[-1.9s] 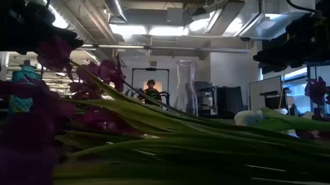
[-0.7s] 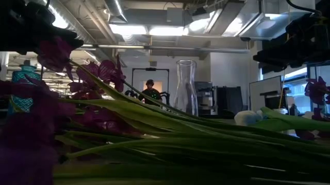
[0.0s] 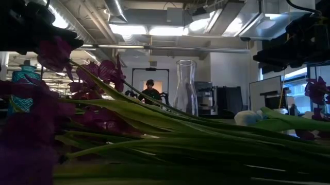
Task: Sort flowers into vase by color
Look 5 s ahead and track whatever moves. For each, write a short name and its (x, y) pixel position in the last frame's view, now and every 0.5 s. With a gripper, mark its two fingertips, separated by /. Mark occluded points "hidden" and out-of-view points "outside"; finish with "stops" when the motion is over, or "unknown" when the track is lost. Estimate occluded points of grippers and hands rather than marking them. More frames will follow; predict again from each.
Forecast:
robot's left gripper: (82, 43)/(76, 37) (82, 43)/(76, 36) (82, 38)/(76, 32) outside (106, 44)/(110, 40) (100, 80)/(110, 76) (92, 92)/(104, 87) (82, 103)/(94, 99) (75, 109)/(87, 106) (78, 117)/(85, 115) (106, 101)/(106, 101)

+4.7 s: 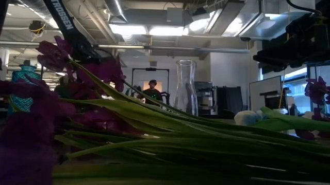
purple flower bunch: hidden hidden hidden (110, 76) (122, 53) (133, 30) (130, 16) (105, 14) (101, 12) (125, 10) (154, 11)
robot's left gripper: (90, 115)/(90, 115) (116, 96)/(117, 96) (117, 98)/(126, 96) (108, 113)/(119, 111) (109, 122)/(118, 123) (137, 87)/(138, 87) (128, 4)/(128, 4) outside outside outside outside
robot's right gripper: (257, 57)/(254, 61) (257, 57)/(254, 61) (257, 57)/(254, 61) (257, 57)/(254, 61) (257, 57)/(254, 61) (257, 57)/(254, 61) (257, 57)/(254, 61) (257, 57)/(254, 61) (255, 43)/(252, 49) (256, 7)/(251, 15) outside

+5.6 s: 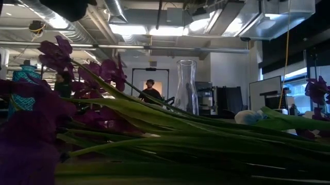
purple flower bunch: (159, 11) (172, 14) (184, 17) (174, 15) (159, 10) (132, 9) (87, 13) (51, 16) (51, 19) stops
robot's left gripper: outside outside outside (186, 6)/outside outside outside outside (58, 2)/(57, 2) (60, 9)/(60, 9) (62, 8)/(62, 8) (57, 12)/(57, 12)
robot's right gripper: outside outside (183, 10)/(183, 10) (185, 22)/(185, 22) (185, 19)/(184, 22) outside outside outside/(209, 2) outside/(207, 6) outside/(206, 8) outside/(206, 9)

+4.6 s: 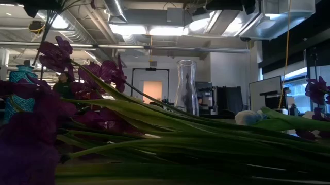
teal textured glass vase: (21, 94) (21, 94) (34, 93) (45, 93) (56, 93) (64, 92) stops
purple flower bunch: (51, 20) (51, 21) (62, 22) (66, 23) (70, 25) (73, 27) (72, 34) (69, 37) (67, 38) stops
robot's left gripper: (61, 8)/(61, 8) (59, 14)/(59, 14) (67, 20)/(67, 20) (79, 17)/(79, 17) (82, 28)/(82, 25) (73, 26)/(70, 19) (61, 39)/(57, 32) (29, 12)/outside outside outside outside
robot's right gripper: outside/(206, 8) outside/(206, 9) outside/(206, 9) outside/(207, 10) (202, 1)/(208, 12) (202, 1)/(207, 12) outside/(206, 11) (202, 1)/(207, 12) stops

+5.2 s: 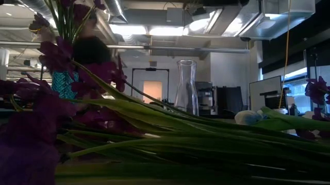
purple flower bunch: (119, 123) (119, 123) (119, 123) (119, 123) (117, 123) (111, 121) (111, 121) (111, 121) (110, 121) (105, 121) (100, 120)
purple flowers with long green leaves: (139, 128) (139, 128) (139, 128) (139, 128) (149, 129) (186, 131) (187, 131) (188, 131) (189, 131) (191, 131) (192, 131)
robot's left gripper: outside outside outside outside outside/(2, 128) (17, 109)/(51, 106) (5, 128)/(39, 127) outside outside (0, 133)/(35, 132) (57, 104)/(69, 102)
robot's right gripper: outside/(202, 5) (194, 9)/(196, 9) (210, 23)/(202, 24) (262, 29)/(233, 27) (275, 30)/(241, 26) (274, 34)/(241, 28) (275, 37)/(242, 31) (280, 43)/(247, 38) (281, 43)/(247, 38) (292, 44)/(252, 41) (293, 45)/(253, 42)

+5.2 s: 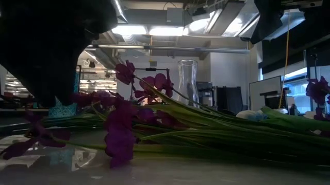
purple flower bunch: (98, 120) (115, 103) (131, 86) (144, 72) hidden (136, 6) (127, 9) (109, 13) (92, 16) (80, 22) (75, 30)
robot's left gripper: (54, 105)/(69, 103) (91, 117)/(115, 114) (92, 137)/(104, 139) (164, 49)/(165, 49) outside outside outside outside outside outside outside
robot's right gripper: (293, 45)/(253, 42) (293, 45)/(254, 43) (294, 47)/(255, 44) (272, 37)/(243, 31) outside (250, 5)/(232, 12) (244, 12)/(231, 18) (224, 24)/(217, 31) (209, 10)/(203, 24) (207, 11)/(202, 25) (206, 12)/(202, 25)

